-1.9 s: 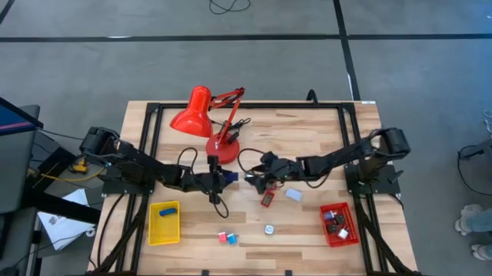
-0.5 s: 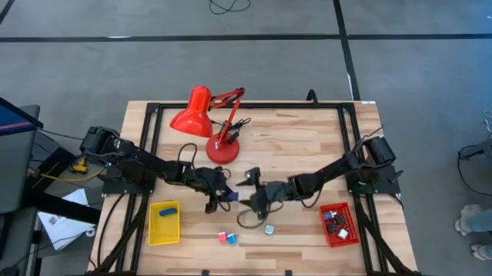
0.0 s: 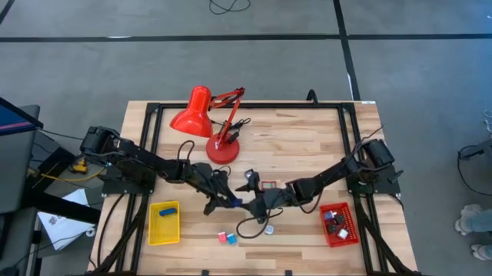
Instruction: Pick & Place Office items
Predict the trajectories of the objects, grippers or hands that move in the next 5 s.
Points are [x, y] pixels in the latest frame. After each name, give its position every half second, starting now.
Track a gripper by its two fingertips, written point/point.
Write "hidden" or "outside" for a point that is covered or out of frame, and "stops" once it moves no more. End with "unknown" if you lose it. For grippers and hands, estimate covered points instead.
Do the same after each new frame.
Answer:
dark blue stamp: [238, 202] [238, 202] [238, 203] [233, 194] [230, 187] [229, 187] [224, 190] [217, 195] [189, 217] [181, 215] [172, 213]
robot's left gripper: [237, 201]/[235, 207] [237, 200]/[235, 208] [236, 195]/[232, 205] [228, 170]/[230, 186] [229, 177]/[229, 192] [229, 181]/[230, 188] [229, 188]/[228, 191] [213, 194]/[213, 196] [186, 216]/[185, 218] [164, 216]/[165, 218] [164, 217]/[164, 220]
robot's right gripper: [239, 205]/[236, 191] [237, 203]/[236, 200] [239, 203]/[239, 200] [240, 194]/[241, 192] [234, 188]/[235, 185] [234, 189]/[235, 186] [234, 191]/[235, 187] [245, 195]/[248, 181] [246, 185]/[250, 172] [246, 179]/[251, 167] [245, 178]/[251, 166]

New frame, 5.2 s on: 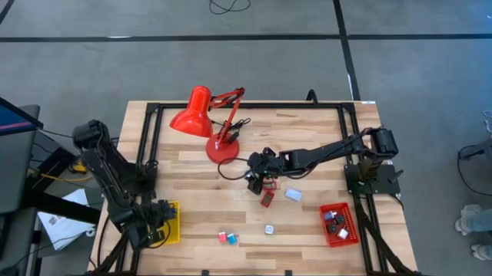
pale blue stamp: [294, 195] [294, 195] [294, 195] [294, 195] hidden hidden hidden hidden [261, 191] [245, 195] [233, 197]
robot's left gripper: [166, 216]/[166, 220] [166, 216]/[167, 219] [166, 215]/[167, 221] [168, 211]/[169, 218] [192, 182]/[194, 189] [200, 176]/[202, 183] [200, 176]/[202, 183] [205, 179]/[206, 186] [222, 188]/[222, 195] [227, 185]/[227, 197] [229, 190]/[226, 206]
robot's right gripper: [245, 178]/[251, 166] [245, 178]/[251, 166] [245, 178]/[251, 166] [260, 184]/[266, 172] [290, 188]/[297, 177] [298, 201]/[303, 189] [295, 201]/[301, 189] [295, 199]/[298, 194] [263, 199]/[265, 194] [245, 205]/[248, 201] [234, 205]/[238, 202]

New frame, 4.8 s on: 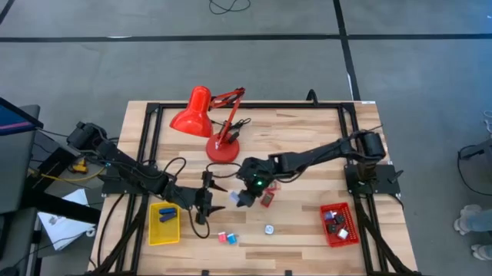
pale blue stamp: [235, 198] [230, 195] [229, 194] [228, 194] [223, 197] [217, 200] [191, 214] [167, 223] stops
robot's left gripper: [228, 191]/[225, 207] [231, 189]/[228, 202] [231, 189]/[229, 197] [230, 192]/[229, 195] [230, 192]/[229, 195] [216, 198]/[216, 201] [186, 214]/[185, 217] [166, 222]/[166, 225] [168, 222]/[169, 225] [168, 221]/[169, 226] [166, 221]/[166, 229]
robot's right gripper: [238, 206]/[241, 202] [232, 202]/[236, 200] [230, 199]/[234, 197] [230, 199]/[234, 197] [230, 201]/[235, 196] [246, 196]/[248, 184] [251, 187]/[254, 177] [249, 183]/[252, 175] stops

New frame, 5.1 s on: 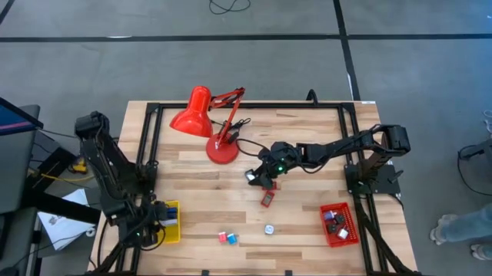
red stamp: [269, 186] [269, 186] [269, 186] [269, 186] [269, 186] [269, 186] [245, 190] [233, 198] [228, 200] [229, 201] [223, 209]
robot's left gripper: [165, 221]/[165, 229] [181, 202]/[181, 209] [199, 185]/[200, 193] [201, 184]/[202, 191] [201, 184]/[203, 191] [207, 182]/[208, 189] [225, 191]/[227, 200] [227, 195]/[228, 205] [227, 196]/[228, 204] [227, 199]/[227, 201] [223, 208]/[222, 210]
robot's right gripper: [249, 183]/[252, 175] [265, 190]/[268, 176] [274, 192]/[276, 178] [274, 192]/[276, 178] [270, 192]/[272, 180] [270, 189]/[271, 182] [248, 192]/[247, 184] [235, 204]/[232, 198] [231, 202]/[228, 196] [232, 205]/[228, 196] [249, 209]/[243, 194]

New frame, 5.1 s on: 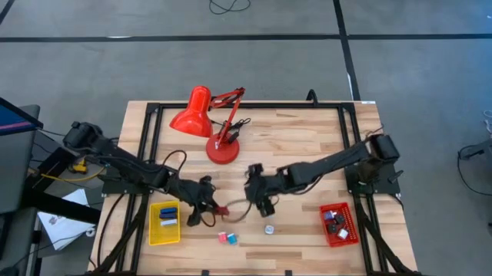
red stamp: [221, 211] [197, 212] [170, 227] stops
robot's left gripper: [219, 208]/[219, 211] [194, 210]/[193, 213] [167, 227]/[166, 229] [166, 226]/[166, 229] [168, 227]/[168, 231] [168, 227]/[168, 232] [164, 230]/[163, 235] [189, 195]/[189, 200] [195, 178]/[197, 182] stops
robot's right gripper: [249, 203]/[245, 187] [256, 189]/[256, 173] [255, 188]/[256, 173] [252, 181]/[255, 167] [252, 182]/[254, 168] [252, 182]/[254, 168] [252, 181]/[255, 168] [257, 182]/[261, 170] [250, 186]/[256, 174] [248, 179]/[256, 169] [246, 184]/[255, 171]

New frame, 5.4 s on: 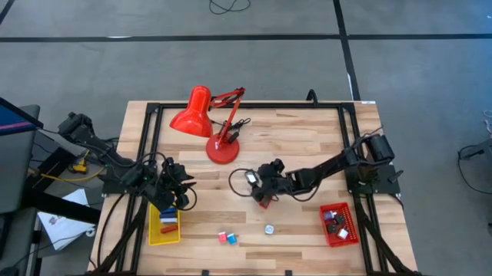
black stamp: [251, 177] [251, 177] [250, 177] [249, 178] [240, 185] [230, 193] [224, 195] [221, 194] [221, 194] [215, 207] [183, 226]
robot's left gripper: [195, 178]/[197, 182] [195, 178]/[197, 182] [195, 179]/[196, 183] [195, 179]/[196, 183] [199, 181]/[201, 186] [212, 185]/[217, 196] [221, 186]/[224, 197] [222, 191]/[224, 198] [223, 192]/[224, 195] [218, 204]/[217, 207] [182, 224]/[182, 227]
robot's right gripper: [248, 181]/[258, 168] [244, 185]/[254, 172] [248, 183]/[256, 174] [250, 180]/[254, 175] [241, 186]/[241, 179] [231, 193]/[230, 188] [226, 199]/[224, 194] [224, 195]/[223, 190] [225, 196]/[223, 191] [240, 206]/[237, 193] [243, 191]/[244, 178]

